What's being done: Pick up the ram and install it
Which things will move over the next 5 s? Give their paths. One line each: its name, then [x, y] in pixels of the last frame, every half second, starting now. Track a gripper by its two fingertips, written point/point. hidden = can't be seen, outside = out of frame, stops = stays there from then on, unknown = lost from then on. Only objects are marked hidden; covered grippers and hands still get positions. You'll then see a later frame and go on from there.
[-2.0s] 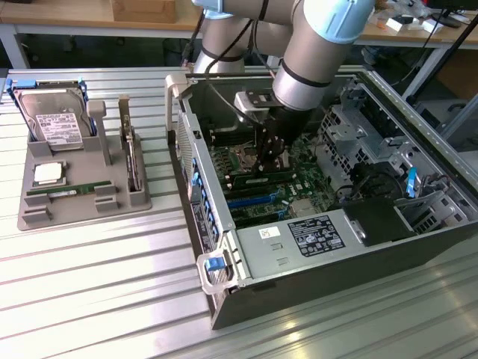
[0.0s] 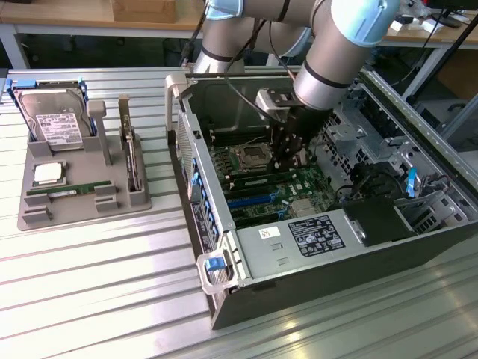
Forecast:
gripper: [273, 170]/[273, 170] [292, 166]/[292, 166] [300, 162]/[301, 162] [310, 155]/[310, 155] [312, 152]/[312, 152] stops

